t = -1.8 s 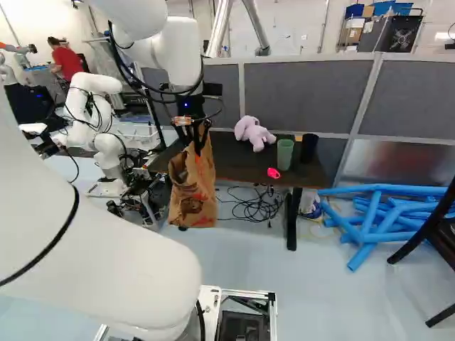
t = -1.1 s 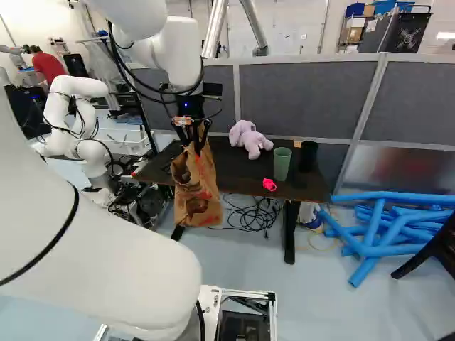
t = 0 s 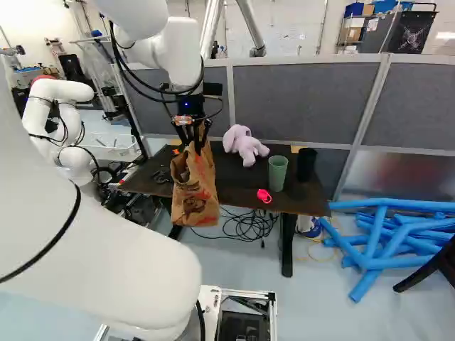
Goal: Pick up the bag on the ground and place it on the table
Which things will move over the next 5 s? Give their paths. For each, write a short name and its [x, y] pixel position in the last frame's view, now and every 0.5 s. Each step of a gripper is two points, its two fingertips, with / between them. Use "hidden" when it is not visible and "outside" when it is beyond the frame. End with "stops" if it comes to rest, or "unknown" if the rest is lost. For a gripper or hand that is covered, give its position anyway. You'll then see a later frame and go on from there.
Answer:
brown paper bag: [196, 183] [198, 178] [201, 173] [207, 168] [215, 165] [220, 163] [220, 162] [220, 163] stops
black gripper with orange fingertips: [196, 162]/[199, 162] [199, 157]/[202, 157] [203, 151]/[206, 151] [208, 147]/[211, 147] [215, 143]/[218, 142] [220, 142]/[222, 141] [221, 146]/[224, 144] [219, 148]/[222, 147] [211, 148]/[222, 143] [200, 146]/[226, 136] [197, 143]/[229, 131]

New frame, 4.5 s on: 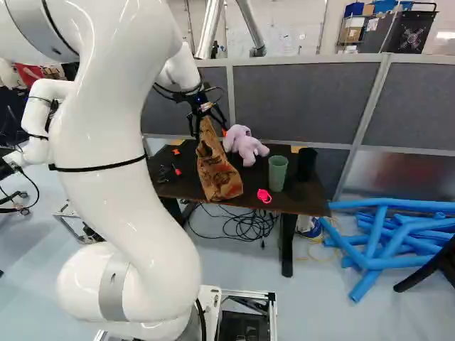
brown paper bag: [218, 166] [218, 166] [218, 166] [218, 166] [218, 164] [220, 159] [222, 153] [224, 147] [227, 140] stops
black gripper with orange fingertips: [200, 146]/[226, 136] [197, 143]/[229, 131] [194, 136]/[227, 124] [187, 132]/[222, 120] [180, 129]/[217, 117] [177, 127]/[215, 116] [174, 126]/[213, 115] stops

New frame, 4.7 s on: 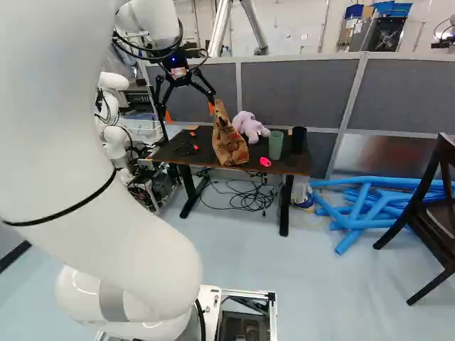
black gripper with orange fingertips: [171, 124]/[212, 114] [173, 126]/[213, 117] [174, 128]/[213, 119] [176, 130]/[214, 121] [179, 135]/[217, 126] [183, 141]/[219, 132] [186, 144]/[220, 137] [185, 147]/[219, 142] [184, 151]/[218, 148] [184, 155]/[218, 153] [183, 159]/[218, 159]

